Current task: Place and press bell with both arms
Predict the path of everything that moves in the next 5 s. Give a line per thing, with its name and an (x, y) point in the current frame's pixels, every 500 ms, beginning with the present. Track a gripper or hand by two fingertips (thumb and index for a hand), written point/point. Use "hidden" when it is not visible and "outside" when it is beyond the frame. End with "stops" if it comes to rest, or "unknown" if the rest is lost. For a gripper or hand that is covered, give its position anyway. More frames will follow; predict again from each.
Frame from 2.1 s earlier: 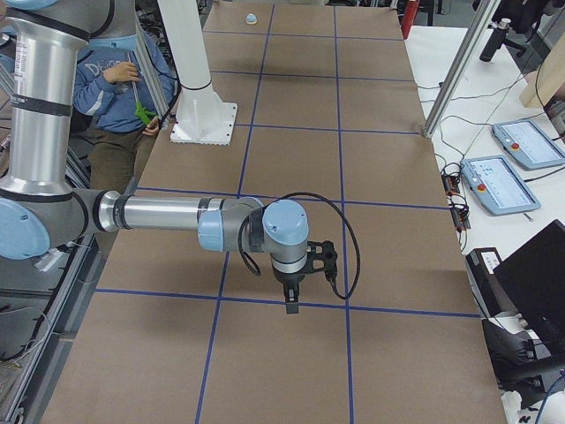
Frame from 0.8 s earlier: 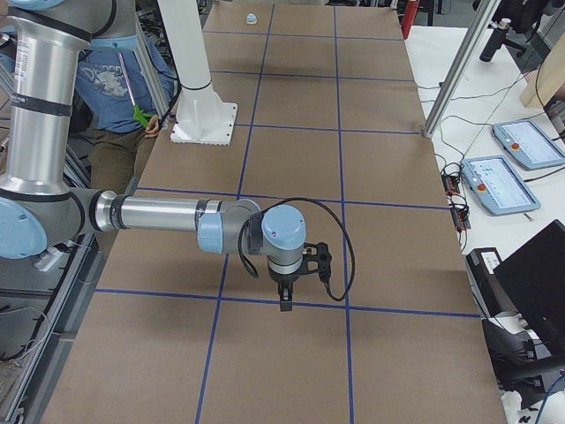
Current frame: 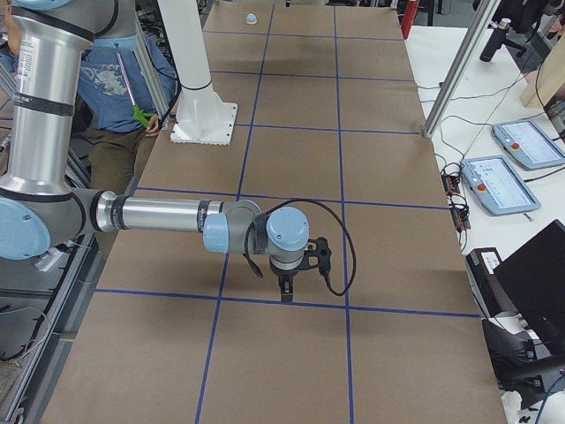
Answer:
right gripper: (287, 302)/(287, 299) (290, 299)/(289, 297) (293, 296)/(292, 294) (294, 295)/(293, 292) (294, 294)/(294, 291) (295, 293)/(294, 290) (294, 293)/(293, 290) (294, 293)/(293, 290) stops
hand on the right: (147, 128)/(145, 134) (146, 120)/(145, 128) (144, 113)/(145, 122) stops

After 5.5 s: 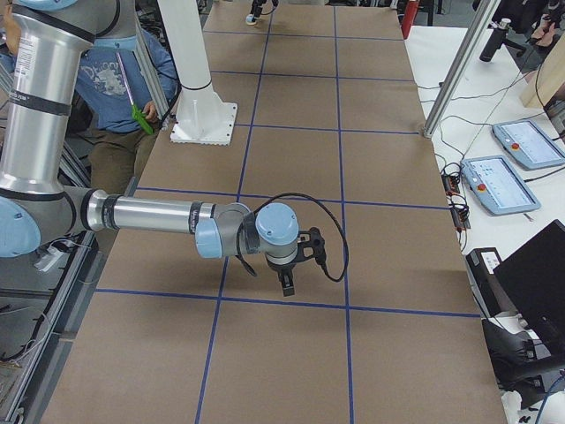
small blue and white bell: (252, 19) (252, 19) (252, 19) (258, 20) (264, 21) (271, 23) (295, 35) (307, 55) (309, 81) (311, 107) (312, 122)
left gripper: (253, 21)/(252, 19) (253, 21)/(252, 19) (253, 21)/(252, 19) (259, 22)/(258, 20) (265, 24)/(264, 21) (272, 25)/(271, 22) (296, 37)/(295, 34) (308, 57)/(307, 54) (310, 84)/(309, 80) (312, 111)/(311, 106) (314, 125)/(314, 119)
right gripper: (289, 296)/(288, 293) (288, 295)/(287, 293) (288, 295)/(287, 292) (287, 295)/(286, 292) (286, 295)/(285, 292) (285, 295)/(284, 292) (287, 294)/(286, 292) (292, 292)/(291, 290) (299, 289)/(298, 287) (305, 286)/(305, 283) (314, 276)/(313, 273)
hand on the left: (19, 18)/(14, 5) (20, 18)/(15, 5) (20, 18)/(15, 5) (21, 18)/(16, 5) (21, 18)/(16, 5) (21, 18)/(17, 5) (21, 18)/(17, 5) (23, 18)/(19, 6) (27, 19)/(23, 7) (31, 21)/(26, 7) (35, 22)/(30, 8)

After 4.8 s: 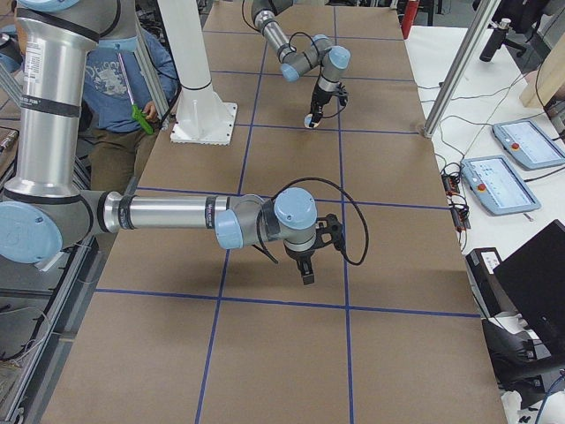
left gripper: (313, 125)/(313, 120) (316, 124)/(316, 119) (319, 123)/(319, 117) (321, 106)/(322, 101) (323, 74)/(323, 70) (321, 61)/(321, 57) (319, 56)/(319, 52) (319, 56)/(319, 52) (319, 56)/(319, 52) (318, 53)/(318, 50) (317, 46)/(317, 43)
right gripper: (309, 284)/(308, 282) (319, 267)/(318, 264) (329, 249)/(328, 247) (329, 213)/(329, 210) (320, 155)/(320, 154) (317, 129)/(316, 128) (316, 119)/(315, 117) (315, 119)/(314, 117) (314, 120)/(313, 119) (314, 129)/(314, 127) (319, 153)/(319, 151)
hand on the left: (34, 21)/(28, 8) (37, 22)/(32, 9) (41, 23)/(36, 10) (44, 23)/(38, 11) (46, 20)/(39, 11) (47, 19)/(39, 11) (46, 19)/(39, 12) (44, 19)/(40, 14) (47, 20)/(41, 15) stops

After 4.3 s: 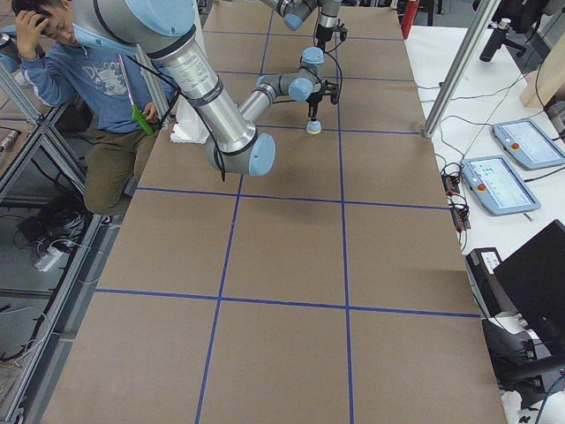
left gripper: (319, 56)/(319, 52) (317, 48)/(318, 45) (316, 41)/(317, 38) (315, 35)/(316, 32) outside outside outside outside outside outside outside
right gripper: (313, 121)/(313, 119) (318, 145)/(318, 143) (323, 170)/(323, 167) (327, 205)/(327, 202) (331, 280)/(330, 277) (332, 288)/(331, 285) (333, 294)/(332, 292) (337, 289)/(336, 286) (340, 284)/(339, 282) stops

